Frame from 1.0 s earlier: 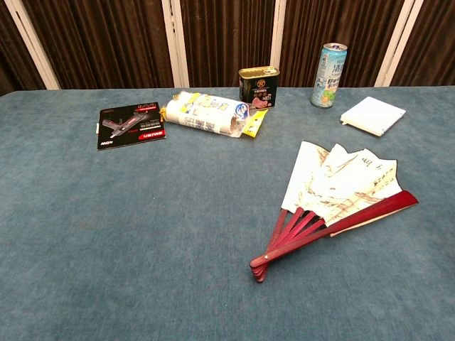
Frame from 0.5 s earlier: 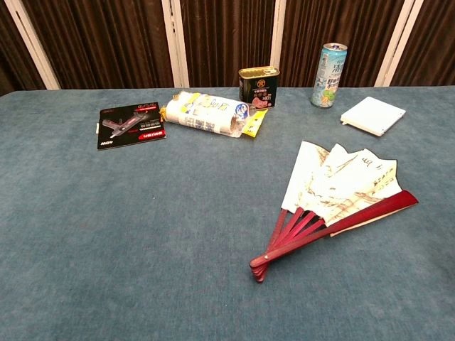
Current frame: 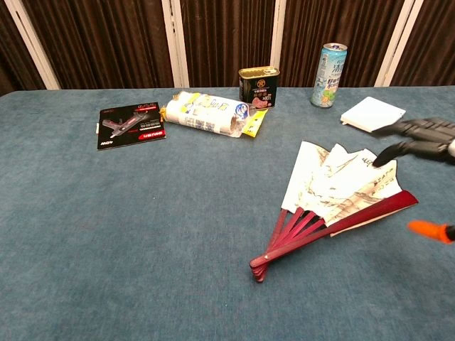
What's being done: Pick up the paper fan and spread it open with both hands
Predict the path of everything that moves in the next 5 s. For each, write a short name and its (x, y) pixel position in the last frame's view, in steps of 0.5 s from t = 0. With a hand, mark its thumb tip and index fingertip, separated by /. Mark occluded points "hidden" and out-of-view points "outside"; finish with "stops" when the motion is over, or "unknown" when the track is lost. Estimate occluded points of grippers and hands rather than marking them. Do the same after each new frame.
folding paper fan: (336, 198) (336, 198) (336, 200) (338, 205) (335, 200) (321, 162) (293, 108) (273, 77) (267, 57) (251, 45) (237, 39)
left robot hand: outside outside outside outside outside outside outside outside (75, 110)/(91, 41) (135, 99)/(145, 55) (166, 102)/(172, 72)
right robot hand: (409, 225)/(374, 165) (346, 267)/(313, 223) (329, 262)/(313, 228) (322, 254)/(317, 234) (313, 234)/(309, 223) (292, 167)/(291, 155) (271, 66)/(274, 53) (257, 13)/(260, 5) (242, 0)/(247, 0) outside outside

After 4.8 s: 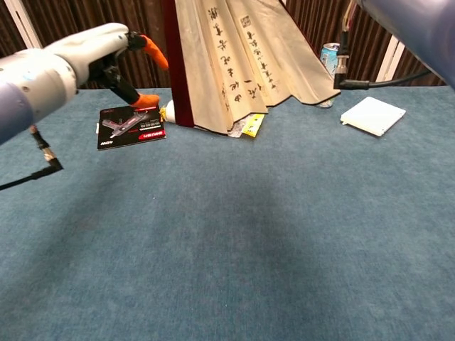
folding paper fan: (237, 39) (236, 40) (232, 40) (237, 40) (250, 42) (269, 62) (275, 72) (274, 78) (252, 110) (217, 184) (206, 244)
left robot hand: (158, 99)/(167, 67) (178, 106)/(179, 78) (177, 100)/(173, 74) (140, 78)/(137, 53) (102, 52)/(100, 27) (88, 44)/(87, 22) (85, 43)/(85, 22) (83, 45)/(83, 24) (77, 47)/(82, 26) (69, 52)/(80, 18) (65, 66)/(74, 6)
right robot hand: outside outside outside outside (318, 0)/(327, 0) (334, 14)/(344, 8) (346, 30)/(356, 20) (352, 41)/(363, 29) (353, 62)/(367, 18) (353, 86)/(372, 0) (364, 83)/(382, 0)

